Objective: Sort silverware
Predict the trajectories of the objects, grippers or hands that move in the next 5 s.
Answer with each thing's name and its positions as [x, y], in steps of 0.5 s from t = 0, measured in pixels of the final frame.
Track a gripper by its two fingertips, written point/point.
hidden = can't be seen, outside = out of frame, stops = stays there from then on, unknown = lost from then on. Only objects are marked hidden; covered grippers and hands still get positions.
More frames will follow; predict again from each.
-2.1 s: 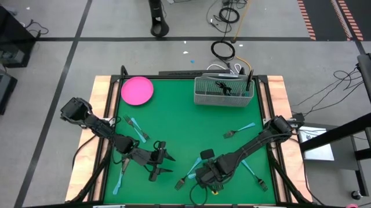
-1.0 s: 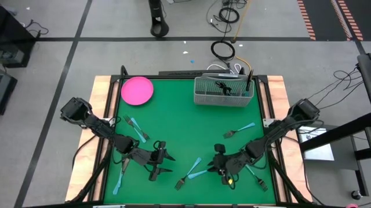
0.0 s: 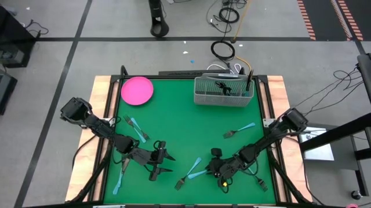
robot's left gripper: [175, 161]/[173, 171] [175, 161]/[172, 171] [175, 161]/[172, 171] [176, 160]/[173, 171] [177, 160]/[174, 170] [182, 161]/[180, 172] [183, 158]/[181, 168] [184, 158]/[182, 168] [185, 159]/[183, 169] [187, 160]/[185, 171] [197, 170]/[195, 175]
robot's right gripper: [207, 173]/[206, 169] [207, 172]/[206, 170] [208, 173]/[208, 173] [209, 173]/[209, 172] [209, 176]/[208, 171] [209, 176]/[209, 173] [210, 173]/[210, 173] [210, 174]/[210, 174] [211, 175]/[211, 173] [210, 179]/[209, 174] [212, 179]/[212, 175]

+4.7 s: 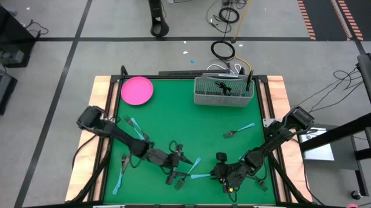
robot's left gripper: [193, 165]/[190, 175] [197, 174]/[197, 174] [196, 179]/[196, 179] [193, 177]/[193, 177] [189, 175]/[189, 175] [188, 174]/[188, 174] [189, 174]/[189, 174] [190, 175]/[190, 175] stops
robot's right gripper: [211, 178]/[210, 174] [215, 177]/[215, 173] [218, 175]/[218, 171] stops

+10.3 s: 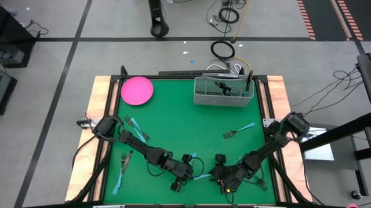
blue-handled knife: [214, 173] [216, 174] [217, 175] [213, 167] [208, 158] [205, 153] [203, 150] [203, 144] [204, 137] [204, 130] [193, 118]
robot's left gripper: [189, 179]/[189, 179] [188, 179]/[188, 179] [191, 174]/[190, 175] [194, 164]/[191, 171] [193, 153]/[191, 159] [194, 150]/[195, 154] [194, 151]/[195, 155] [194, 153]/[195, 158] [195, 153]/[195, 153] [197, 145]/[197, 145] [189, 117]/[189, 117]
robot's right gripper: [212, 179]/[211, 173] [214, 177]/[214, 176] [214, 176]/[214, 176] [210, 168]/[210, 168] [205, 158]/[205, 158] [201, 155]/[201, 155] [199, 152]/[199, 152] [198, 149]/[198, 149] [198, 149]/[198, 149] [204, 148]/[202, 143] [217, 140]/[216, 134]

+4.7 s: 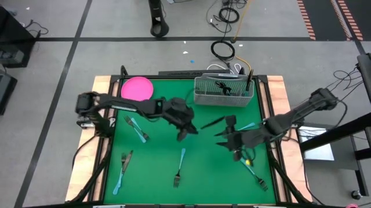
blue-handled knife: [204, 127] [186, 112] [192, 117] [197, 117] [201, 112] [212, 103] [237, 86] [243, 81] stops
robot's left gripper: [197, 133]/[197, 134] [188, 113]/[188, 114] [195, 123]/[195, 123] [195, 125]/[195, 126] [195, 122]/[195, 124] [192, 106]/[192, 116] [188, 100]/[190, 110] [189, 100]/[190, 111] [189, 102]/[190, 113] [189, 103]/[190, 114] [190, 111]/[189, 122]
robot's right gripper: [215, 144]/[214, 137] [214, 124]/[215, 119] [197, 123]/[198, 114] [187, 125]/[189, 115] [189, 119]/[189, 119] [201, 105]/[201, 105] [235, 81]/[235, 81] [243, 81]/[243, 81] [242, 84]/[242, 84] [241, 87]/[245, 87] [228, 83]/[232, 80]

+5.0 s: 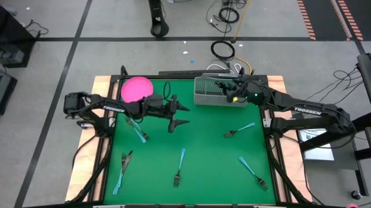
robot's left gripper: [190, 111]/[189, 122] [175, 136]/[173, 147] [140, 155]/[142, 165] [124, 170]/[130, 178] [123, 173]/[129, 182] [122, 170]/[127, 179] [119, 178]/[125, 187] [110, 184]/[115, 192] [114, 184]/[117, 187] [124, 174]/[128, 179] [121, 164]/[125, 170]
robot's right gripper: [228, 83]/[232, 80] [203, 119]/[204, 114] [188, 143]/[187, 137] [189, 151]/[188, 144] [190, 154]/[189, 148] [191, 156]/[190, 149] stops

